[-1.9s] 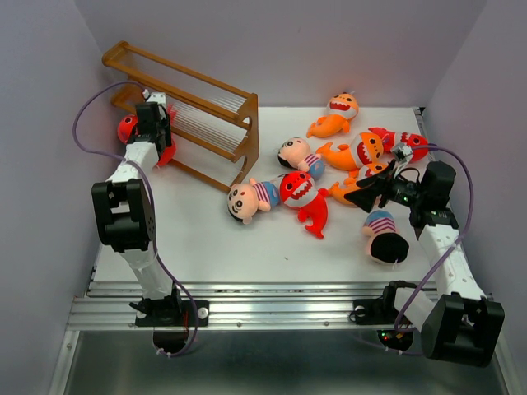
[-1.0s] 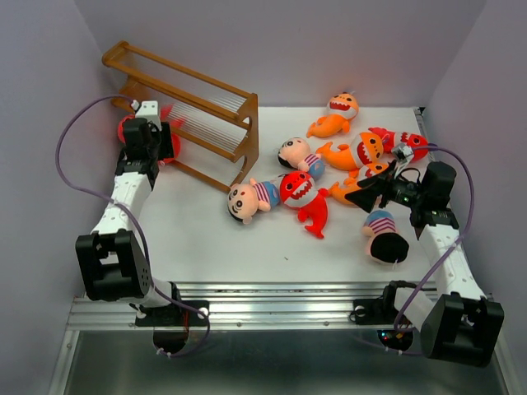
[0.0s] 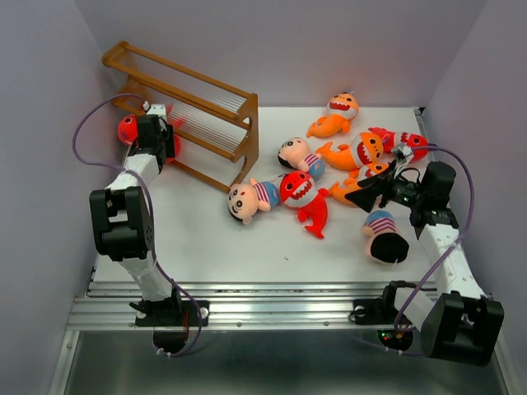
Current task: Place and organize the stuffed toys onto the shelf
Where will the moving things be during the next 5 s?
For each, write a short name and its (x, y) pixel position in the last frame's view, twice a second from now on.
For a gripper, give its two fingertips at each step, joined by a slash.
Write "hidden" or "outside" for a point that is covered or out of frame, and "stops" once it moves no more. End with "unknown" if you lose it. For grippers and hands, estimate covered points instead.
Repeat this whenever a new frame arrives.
robot's left gripper: (152, 149)/(168, 149) (156, 144)/(156, 144) (156, 139)/(156, 139) (156, 140)/(159, 139) (147, 140)/(168, 139) (134, 141)/(163, 136) (154, 172)/(182, 169) (166, 177)/(193, 177) stops
robot's right gripper: (345, 194)/(357, 182) (345, 193)/(358, 182) (345, 194)/(357, 184) (345, 194)/(358, 184) (345, 195)/(357, 184) (345, 195)/(358, 184) (348, 196)/(361, 184) (359, 164)/(375, 155) (355, 142)/(375, 136) (295, 206)/(302, 188) (306, 210)/(318, 190)

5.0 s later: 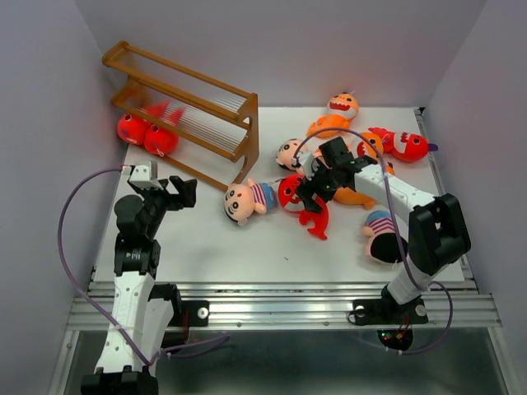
red shark plush: (304, 202) (304, 206) (310, 221) (320, 239) (322, 249) (296, 230) (289, 214) (290, 206) (298, 189) (307, 188) (306, 188)
robot's left gripper: (168, 179)/(195, 179) (183, 176)/(208, 183) (250, 208)/(264, 223) (299, 232)/(316, 245) (309, 241)/(309, 241) (271, 234)/(271, 234) (264, 219)/(264, 218) (267, 212)/(267, 212) (261, 209)/(275, 204) (257, 209)/(279, 220) (271, 209)/(292, 227)
robot's right gripper: (306, 210)/(318, 190) (313, 209)/(315, 206) (329, 235)/(327, 230) (336, 249)/(334, 245) (336, 252)/(335, 247) (323, 197)/(334, 174) (312, 186)/(324, 177) (308, 187)/(314, 186) (320, 172)/(320, 172) (326, 173)/(327, 173) (325, 172)/(325, 172)

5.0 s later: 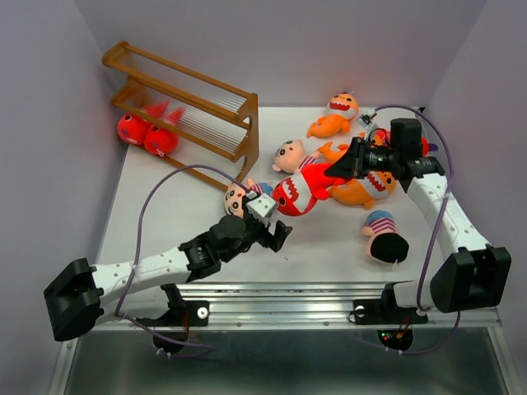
red shark plush: (306, 188) (305, 188) (302, 192) (300, 196) (277, 198) (237, 182) (212, 178) (200, 180) (198, 177) (195, 178) (194, 180)
robot's left gripper: (271, 209)/(292, 227) (276, 201)/(294, 218) (283, 206)/(286, 209) (274, 211)/(277, 213) (251, 209)/(254, 210) (218, 194)/(221, 194) (197, 203)/(200, 203) (188, 201)/(190, 200) (188, 197)/(190, 196) (183, 198)/(185, 197) (184, 199)/(186, 198)
robot's right gripper: (325, 172)/(325, 172) (323, 173)/(323, 173) (323, 173)/(323, 173) (321, 175)/(328, 174) (349, 155)/(357, 151) (343, 196)/(354, 191) (345, 202)/(356, 192) stops

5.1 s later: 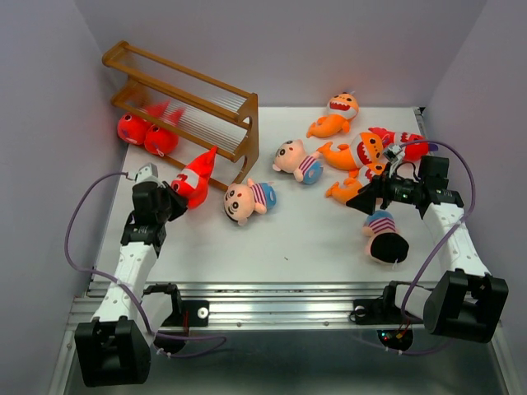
red shark plush: (194, 180) (191, 179) (189, 181) (186, 181) (187, 172) (191, 158) (194, 144) (194, 144) (193, 143) (194, 144) (196, 145)
robot's left gripper: (183, 200)/(185, 199) (184, 201)/(186, 199) (182, 205)/(184, 203) (179, 203)/(181, 201) (183, 196)/(185, 195) (185, 167)/(186, 166) (187, 155)/(188, 153) (187, 154)/(188, 153) (183, 156)/(186, 154) (175, 157)/(188, 148) (172, 149)/(188, 139)

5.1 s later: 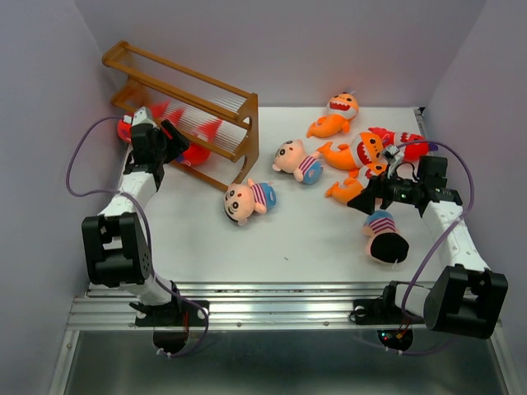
red shark plush: (403, 144) (403, 144) (403, 144) (403, 144) (404, 147) (407, 155) (381, 157) (346, 193) (346, 193) stops
robot's left gripper: (172, 149)/(188, 139) (163, 153)/(186, 147) (161, 179)/(188, 177) (162, 179)/(189, 176) (163, 180)/(190, 177) (170, 176)/(195, 176) (195, 183)/(216, 189) (247, 210)/(262, 222) (281, 224)/(300, 236) (301, 218)/(321, 230) (308, 218)/(329, 230)
robot's right gripper: (347, 202)/(361, 192) (349, 202)/(363, 191) (378, 149)/(403, 148) (402, 133)/(430, 136) (411, 148)/(415, 148) (418, 153)/(418, 153) (384, 163)/(385, 163) (362, 192)/(362, 192) (361, 190)/(361, 190) (361, 190)/(361, 190) (362, 185)/(362, 185)

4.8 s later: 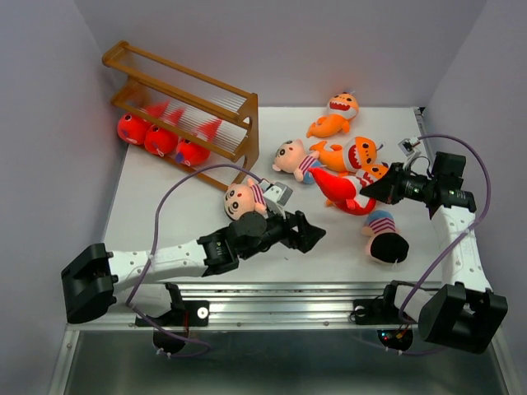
red shark plush: (346, 192) (346, 185) (346, 186) (345, 190) (312, 187) (320, 216) (331, 216) (333, 213) (346, 192) (342, 187) (345, 181)
robot's left gripper: (304, 219)/(325, 231) (318, 208)/(340, 219) (338, 197)/(360, 207) (346, 203)/(346, 203) (312, 203)/(312, 203) (313, 232)/(313, 232) (327, 233)/(327, 233) (322, 224)/(324, 230) (298, 200)/(315, 220) (322, 202)/(341, 221) (333, 199)/(335, 200)
robot's right gripper: (361, 190)/(361, 190) (362, 183)/(362, 183) (361, 186)/(361, 186) (359, 196)/(360, 195) (358, 204)/(369, 183) (345, 222)/(346, 192) (332, 222)/(332, 198) (330, 209)/(330, 208) (344, 179)/(345, 179) (344, 173)/(344, 174) (342, 170)/(343, 171)

